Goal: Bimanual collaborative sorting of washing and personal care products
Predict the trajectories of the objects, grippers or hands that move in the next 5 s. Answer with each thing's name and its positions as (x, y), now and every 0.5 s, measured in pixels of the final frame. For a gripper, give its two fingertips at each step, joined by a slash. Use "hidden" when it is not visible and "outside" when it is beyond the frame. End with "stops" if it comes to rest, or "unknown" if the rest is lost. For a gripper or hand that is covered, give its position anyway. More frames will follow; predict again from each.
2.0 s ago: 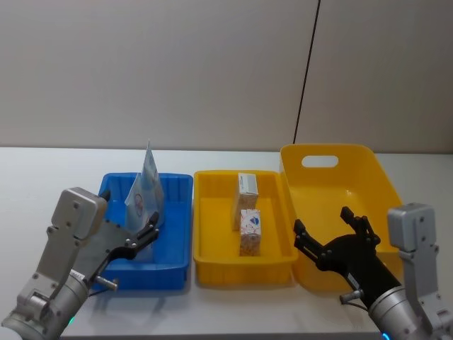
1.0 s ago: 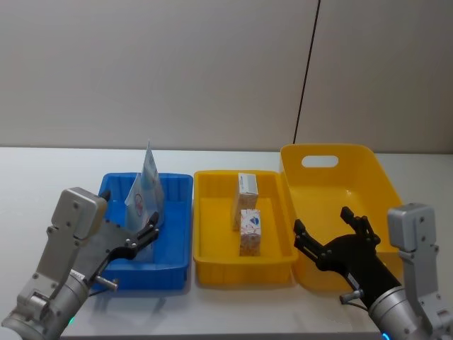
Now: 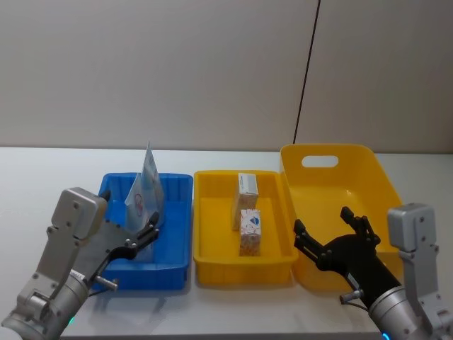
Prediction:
light blue and white cleanser tube with red logo: (139, 220) (139, 220) (139, 220) (139, 220) (140, 220) (142, 219) (148, 219) (150, 214) (153, 191) (165, 163) (192, 161)
robot's left gripper: (110, 193)/(155, 216) (111, 196)/(156, 218) (104, 211)/(148, 227) (105, 208)/(145, 222) (119, 203)/(157, 215) (132, 208)/(167, 219) (142, 213)/(162, 219) (147, 215)/(160, 219) (150, 193)/(161, 197) (161, 145)/(172, 150) (193, 148)/(202, 154)

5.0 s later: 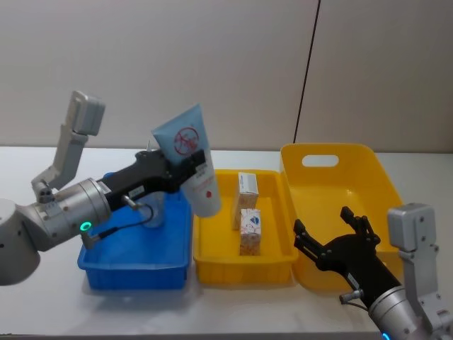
light blue and white cleanser tube with red logo: (192, 161) (222, 190) (231, 201) (233, 204) (235, 205) (235, 205) (235, 205) (235, 206) (236, 207) (241, 208) (276, 185)
robot's left gripper: (193, 148)/(202, 154) (225, 178)/(232, 184) (235, 189)/(241, 194) (237, 192)/(244, 197) (238, 193)/(245, 198) (239, 193)/(245, 198) (239, 193)/(245, 198) (239, 193)/(245, 198) (238, 192)/(246, 199) (235, 188)/(252, 202) (232, 187)/(254, 205)
robot's right gripper: (297, 222)/(342, 208) (297, 222)/(342, 208) (289, 225)/(332, 208) (273, 249)/(312, 223) (260, 260)/(298, 228) (238, 251)/(277, 217) (221, 249)/(259, 216) (218, 240)/(245, 218) (220, 236)/(239, 220) (227, 229)/(242, 217) (259, 199)/(273, 191)

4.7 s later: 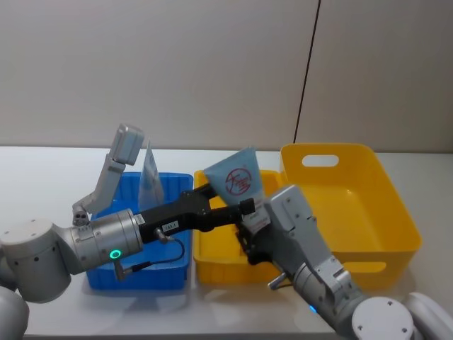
light blue and white cleanser tube with red logo: (248, 203) (295, 172) (342, 141) (364, 148) (377, 164) (374, 181) (370, 202) (368, 213) stops
robot's right gripper: (237, 219)/(251, 209) (278, 182)/(292, 175) (329, 155)/(344, 152) (357, 167)/(371, 166) (364, 182)/(378, 182) (358, 186)/(385, 187) (349, 188)/(395, 189) (350, 188)/(395, 189) (350, 179)/(396, 180) (350, 157)/(397, 159) (343, 165)/(389, 165)

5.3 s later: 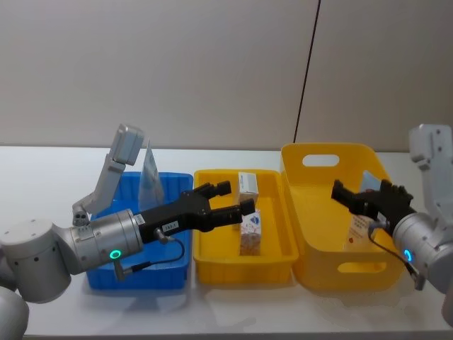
robot's left gripper: (231, 187)/(254, 205) (231, 187)/(254, 205) (217, 194)/(244, 215) (193, 201)/(224, 222) (166, 201)/(202, 224) (137, 198)/(178, 221) (111, 193)/(157, 216) stops
robot's right gripper: (335, 184)/(380, 182) (316, 223)/(358, 212) (307, 242)/(347, 226) (301, 236)/(341, 220) (296, 231)/(337, 215) (294, 226)/(337, 211) (296, 223)/(341, 209) (297, 222)/(342, 208) (297, 222)/(343, 208) (297, 222)/(342, 208) (289, 230)/(333, 214)

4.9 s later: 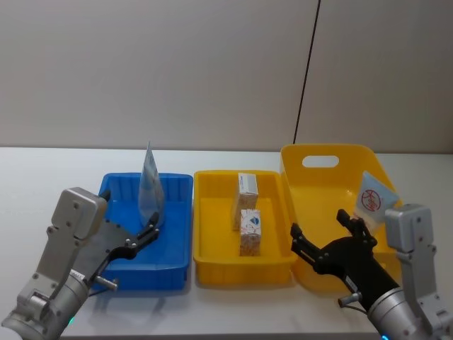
pink and white patterned soap box: (250, 232) (250, 232) (250, 232) (250, 232) (250, 232) (249, 232) (248, 232) (246, 227) (243, 220) (241, 206) (270, 169)
robot's right gripper: (293, 226)/(338, 211) (269, 247)/(312, 229) (256, 246)/(299, 232) (241, 238)/(283, 226) (233, 234)/(275, 224) (227, 235)/(268, 225) (220, 233)/(260, 222) (226, 229)/(250, 223) (230, 227)/(245, 223) (231, 200)/(246, 196) (259, 156)/(276, 152)

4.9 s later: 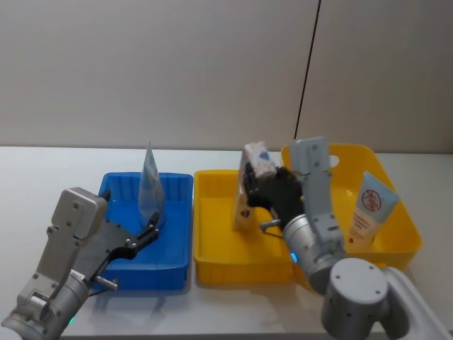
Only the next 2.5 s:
pink and white patterned soap box: (256, 172) (324, 158) (368, 168) (362, 192) (337, 225) (318, 243)
robot's right gripper: (250, 163)/(267, 159) (315, 137)/(333, 135) (373, 157)/(391, 157) (356, 181)/(374, 179) (333, 196)/(351, 193) (317, 203)/(356, 194)

